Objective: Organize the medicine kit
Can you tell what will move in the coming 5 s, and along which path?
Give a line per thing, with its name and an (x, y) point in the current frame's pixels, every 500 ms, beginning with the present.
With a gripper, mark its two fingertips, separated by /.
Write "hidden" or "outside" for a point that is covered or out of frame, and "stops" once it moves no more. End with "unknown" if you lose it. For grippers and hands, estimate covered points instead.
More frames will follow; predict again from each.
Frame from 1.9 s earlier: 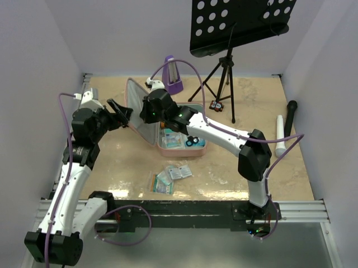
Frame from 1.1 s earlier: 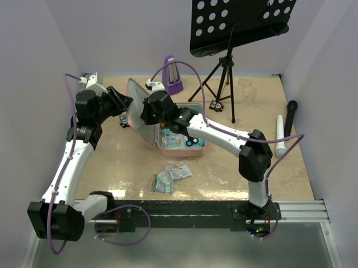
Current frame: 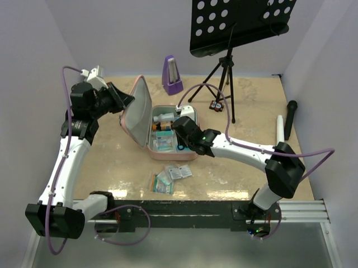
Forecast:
clear packet of white wipes: (180, 172) (180, 172) (180, 172) (180, 172) (180, 172) (180, 172) hidden hidden (182, 170) (177, 141) (167, 111)
robot's left gripper: (132, 97)/(133, 97) (135, 102)/(136, 101) (138, 102)/(139, 101) stops
robot's right gripper: (180, 136)/(185, 135) (187, 147)/(192, 146) (159, 116)/(173, 115) (145, 117)/(158, 116) (148, 113)/(162, 113) (166, 126)/(177, 123) (170, 182)/(179, 175) (169, 181)/(179, 175) (178, 176)/(178, 176) (167, 154)/(167, 154) (170, 114)/(170, 114)

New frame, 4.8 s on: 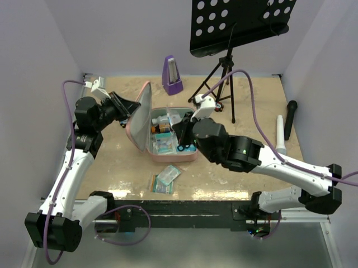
clear packet of white wipes: (173, 117) (160, 104) (146, 103) (141, 105) (140, 106) (140, 108) stops
robot's left gripper: (139, 104)/(140, 103) (137, 103)/(138, 102) (137, 103)/(138, 103) (135, 104)/(136, 104) (134, 106)/(135, 106) (134, 107)/(135, 106) (134, 107)/(135, 107) stops
robot's right gripper: (174, 125)/(174, 125) (157, 106)/(157, 106) (145, 109)/(145, 109) (143, 110)/(143, 110) (140, 111)/(140, 111) (139, 113)/(139, 113) (140, 114)/(140, 114) (142, 112)/(142, 112) (142, 110)/(142, 110) (142, 105)/(142, 105) (139, 108)/(139, 108)

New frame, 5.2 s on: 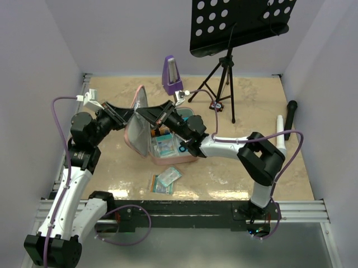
pale teal gauze packet: (168, 175) (168, 175) (168, 175) (168, 175) (168, 175) (168, 175) (168, 175) (168, 175) hidden (160, 117) (148, 108)
robot's right gripper: (137, 110)/(137, 110) (136, 110)/(136, 111) (136, 108)/(141, 108) (146, 112)/(151, 111) (158, 125)/(164, 122) (166, 181)/(174, 173) (165, 186)/(174, 176) (165, 183)/(167, 181) (163, 169)/(163, 169) (167, 114)/(167, 114) (145, 105)/(145, 105)

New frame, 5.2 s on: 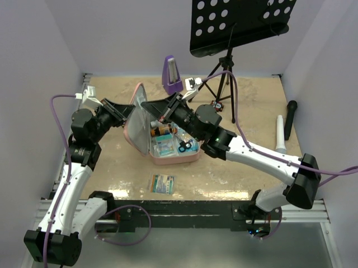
pale teal gauze packet: (143, 107) (140, 109) (139, 109) (141, 108) (142, 109) (141, 112) (140, 116) (140, 117) (140, 118) (140, 118) hidden
robot's right gripper: (142, 103)/(142, 103) (140, 104)/(140, 104) (138, 104)/(138, 104) (141, 101)/(141, 101) (140, 96)/(140, 96) (140, 107)/(140, 107) (142, 112)/(149, 113) (142, 94)/(142, 94) (143, 117)/(143, 117) (146, 102)/(146, 102) (141, 119)/(141, 119)

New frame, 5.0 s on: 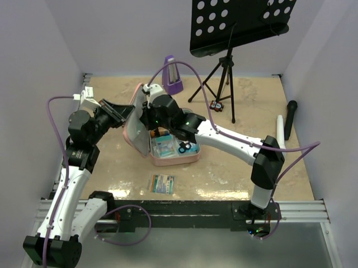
zip bag of bandages: (162, 184) (162, 184) (162, 184) (162, 184) (162, 184) (162, 184) (162, 184) (165, 183) (182, 179) (189, 177) (190, 178)
robot's right gripper: (141, 120)/(141, 120) (142, 112)/(142, 112) (137, 130)/(137, 130) (157, 132)/(169, 124) (167, 187)/(177, 179) (172, 184)/(182, 179) (171, 183)/(178, 180) (171, 183)/(174, 182) (177, 170)/(177, 170) (169, 141)/(169, 141) (189, 178)/(199, 176)

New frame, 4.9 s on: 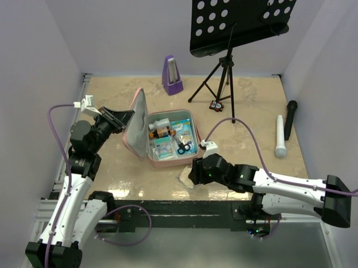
zip bag of bandages: (190, 178) (190, 178) (190, 178) (190, 178) (189, 177) (191, 172) (188, 151) (165, 124) (144, 117) (141, 119) (140, 119)
robot's right gripper: (189, 176)/(197, 174) (191, 182)/(203, 184) (194, 182)/(202, 187) (194, 179)/(200, 185) (192, 177)/(196, 182) (194, 177)/(194, 178) (194, 156)/(194, 156) (162, 121)/(162, 121) (140, 116)/(140, 116) (137, 122)/(137, 122) (144, 117)/(149, 117)

